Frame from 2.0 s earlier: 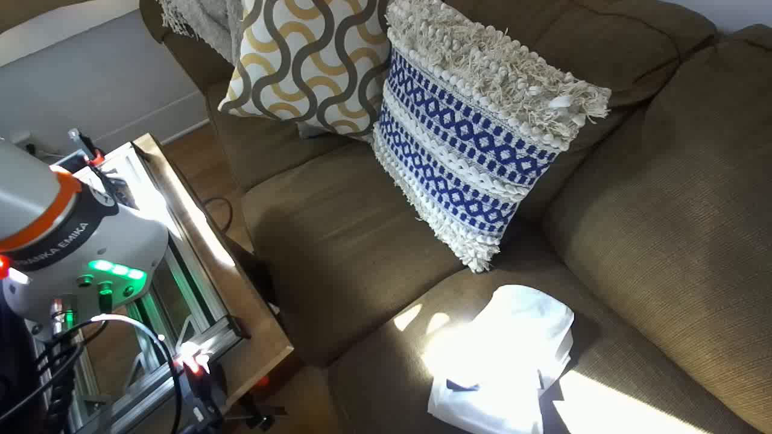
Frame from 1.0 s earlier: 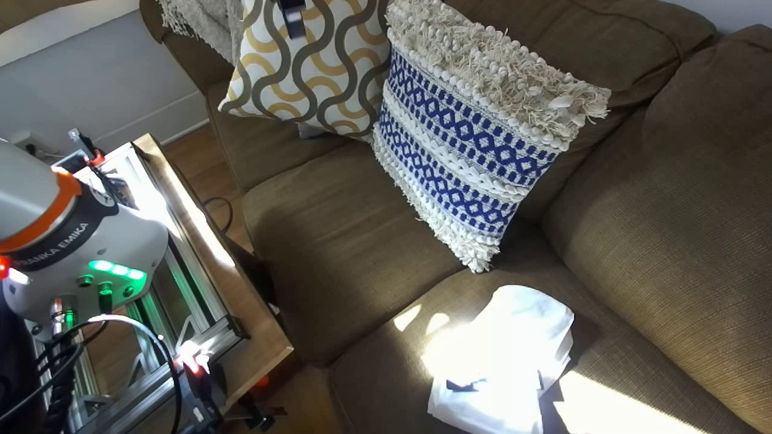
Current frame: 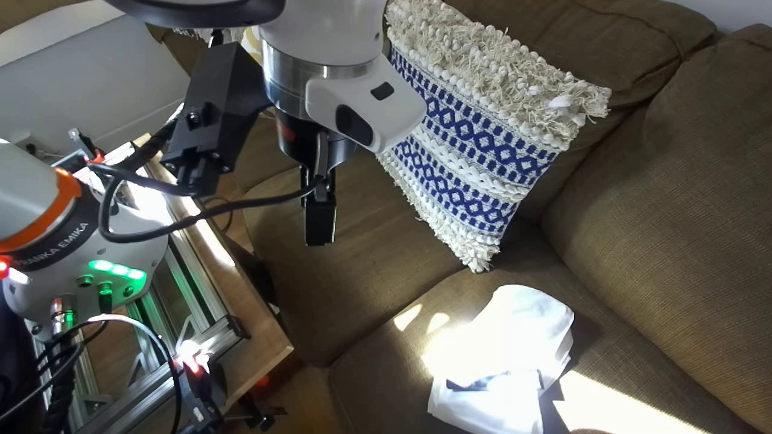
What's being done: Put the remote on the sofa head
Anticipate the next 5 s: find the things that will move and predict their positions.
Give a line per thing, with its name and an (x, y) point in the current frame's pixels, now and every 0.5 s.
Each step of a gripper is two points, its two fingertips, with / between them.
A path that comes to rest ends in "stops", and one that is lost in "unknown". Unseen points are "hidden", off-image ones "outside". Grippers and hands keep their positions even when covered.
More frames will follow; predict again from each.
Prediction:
gripper: (317, 243)/(313, 189) (395, 293)/(396, 239) (406, 365)/(416, 310) (416, 349)/(423, 295) (442, 345)/(447, 293) (451, 406)/(457, 350) (477, 408)/(474, 352) (476, 404)/(470, 360) (491, 406)/(485, 368) (493, 396)/(486, 360) (487, 392)/(481, 359)

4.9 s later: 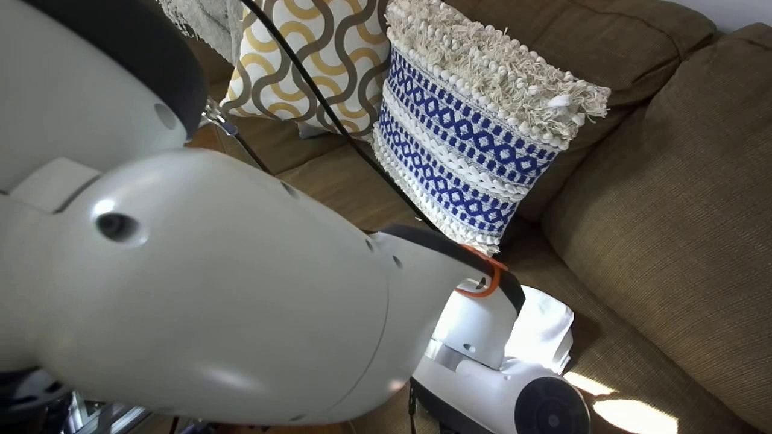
black remote control: hidden hidden hidden hidden hidden (577, 306) (581, 222) (606, 133) (642, 70) (647, 30) (618, 16)
gripper: (487, 393)/(481, 358) (491, 395)/(485, 364) (489, 395)/(483, 362) (489, 391)/(484, 365) (503, 398)/(496, 370) (550, 365)/(532, 335) (578, 245)/(547, 225) (595, 137)/(558, 125) (597, 132)/(559, 120) (655, 1)/outside outside

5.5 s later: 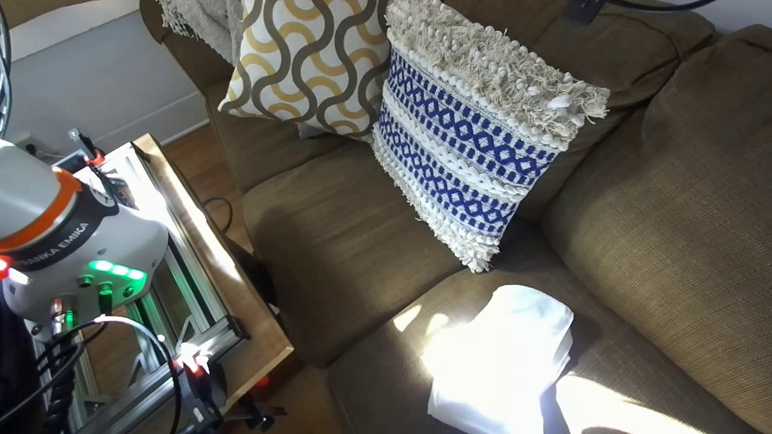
black remote control: (591, 2) (585, 6) (580, 10) (575, 11) (572, 1) (562, 2) (558, 3) (566, 4) (574, 5) (574, 9) (573, 12)
gripper: outside (566, 3)/outside (568, 21)/(546, 5) (605, 11)/outside outside outside outside (586, 6)/outside outside outside outside

